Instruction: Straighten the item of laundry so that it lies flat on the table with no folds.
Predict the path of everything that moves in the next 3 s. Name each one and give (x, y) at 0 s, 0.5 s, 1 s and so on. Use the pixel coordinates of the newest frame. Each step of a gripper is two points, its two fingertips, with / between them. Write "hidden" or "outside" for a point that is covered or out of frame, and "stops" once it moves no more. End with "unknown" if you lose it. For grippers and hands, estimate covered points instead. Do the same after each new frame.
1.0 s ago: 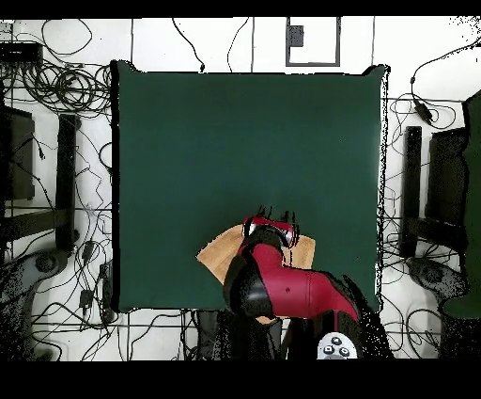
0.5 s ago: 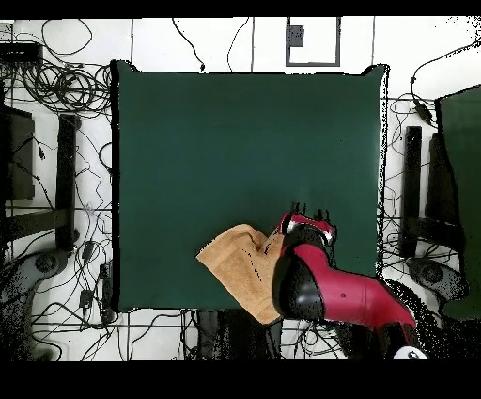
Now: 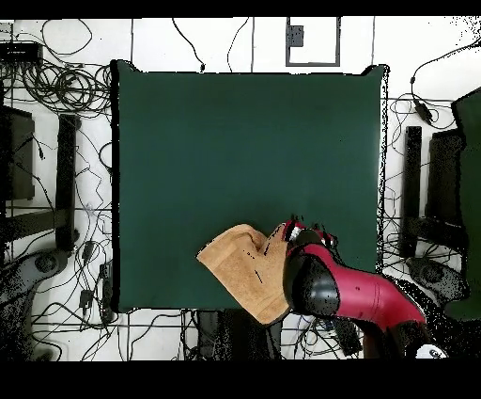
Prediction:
tan towel: (258, 266) (258, 266) (258, 266) (257, 266) (258, 264) (259, 261) (260, 257)
gripper: (301, 217)/(316, 223) (282, 232)/(296, 238) (266, 237)/(280, 243) (255, 238)/(268, 241) (249, 234)/(263, 237) (252, 232)/(265, 233) (250, 219)/(264, 218)

